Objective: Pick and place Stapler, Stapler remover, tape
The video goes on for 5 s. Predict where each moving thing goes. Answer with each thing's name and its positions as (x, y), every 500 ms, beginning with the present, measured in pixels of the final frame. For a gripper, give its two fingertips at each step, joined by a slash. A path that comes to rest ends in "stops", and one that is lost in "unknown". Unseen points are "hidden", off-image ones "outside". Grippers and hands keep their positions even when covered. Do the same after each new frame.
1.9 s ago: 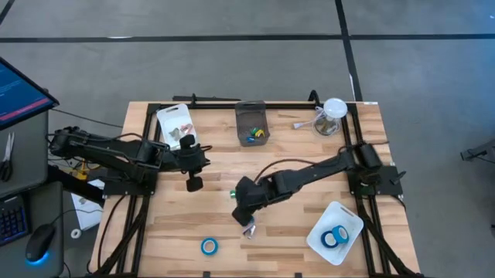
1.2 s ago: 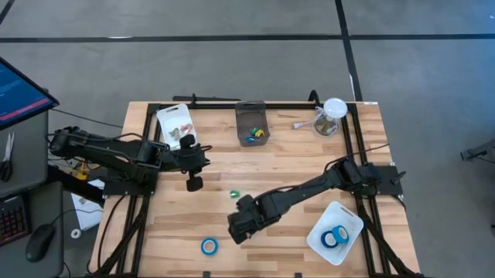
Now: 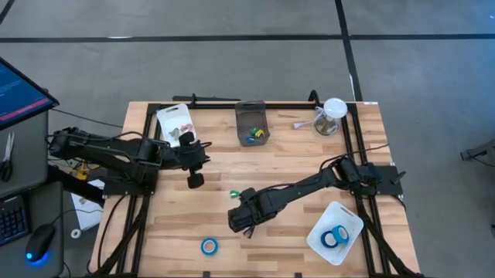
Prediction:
robot's right gripper: (247, 218)/(255, 214) (246, 221)/(254, 218) (245, 217)/(252, 213) (245, 216)/(252, 212) (246, 217)/(252, 212) (250, 223)/(256, 219) (251, 221)/(254, 219) (251, 220)/(254, 218) (250, 217)/(252, 215) (249, 205)/(251, 203) (252, 184)/(255, 182)

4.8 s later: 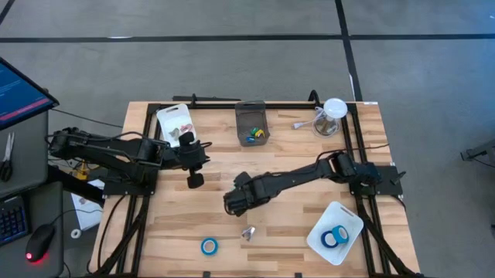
robot's right gripper: (249, 194)/(251, 191) (252, 169)/(255, 166) (251, 143)/(253, 141) (250, 122)/(252, 120) (251, 126)/(254, 125) (252, 135)/(254, 133) (251, 135)/(253, 133) (244, 132)/(253, 125) (246, 143)/(250, 134) (238, 175)/(239, 166) (227, 188)/(228, 179)

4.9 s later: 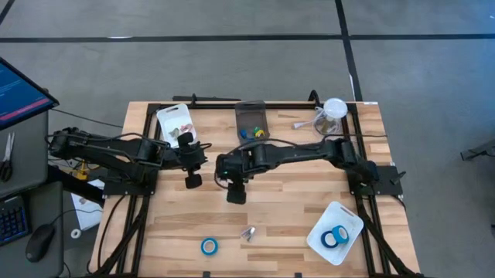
robot's left gripper: (207, 159)/(207, 161) (207, 159)/(207, 161) (201, 157)/(201, 158) (194, 152)/(194, 152) stops
robot's right gripper: (229, 187)/(231, 178) (230, 197)/(231, 186) (231, 197)/(232, 186) (232, 194)/(233, 184) (236, 196)/(236, 186) (233, 195)/(233, 186) (225, 193)/(225, 183) (220, 189)/(221, 180) (222, 192)/(223, 183) (222, 189)/(223, 185) (222, 188)/(222, 186)

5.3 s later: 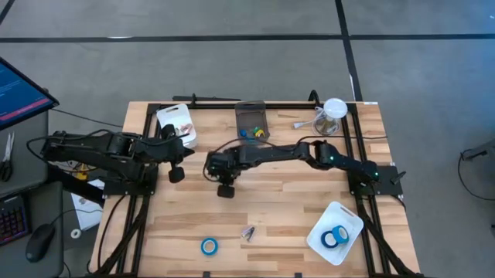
robot's right gripper: (221, 181)/(222, 179) (226, 149)/(226, 148) (241, 118)/(242, 117) (246, 117)/(247, 117) (248, 120)/(248, 119) (248, 121)/(249, 119) (248, 121)/(250, 119) (245, 120)/(245, 119) (259, 152)/(259, 152) (256, 198)/(256, 198) (253, 223)/(253, 223)

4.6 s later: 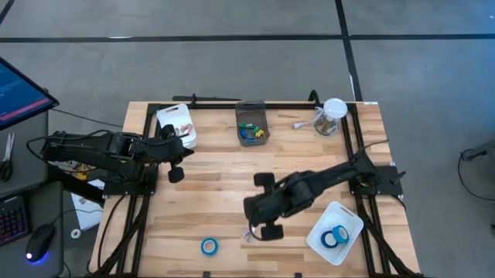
robot's right gripper: (256, 207)/(256, 207) (253, 224)/(253, 224) (254, 236)/(254, 236) (245, 240)/(245, 239) (248, 241)/(242, 232) (256, 240)/(251, 233) (253, 237)/(248, 226) (254, 241)/(249, 234) (251, 238)/(247, 231) (263, 238)/(259, 232) (250, 243)/(248, 239)

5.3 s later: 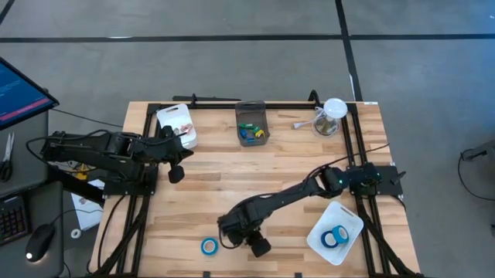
robot's right gripper: (251, 241)/(249, 236) (243, 230)/(242, 228) (250, 217)/(250, 217) (254, 206)/(254, 206) (260, 208)/(260, 208) (255, 207)/(255, 207) (245, 203)/(245, 203) (258, 202)/(258, 202) (255, 224)/(255, 224) (255, 225)/(257, 225) (257, 225)/(262, 224)

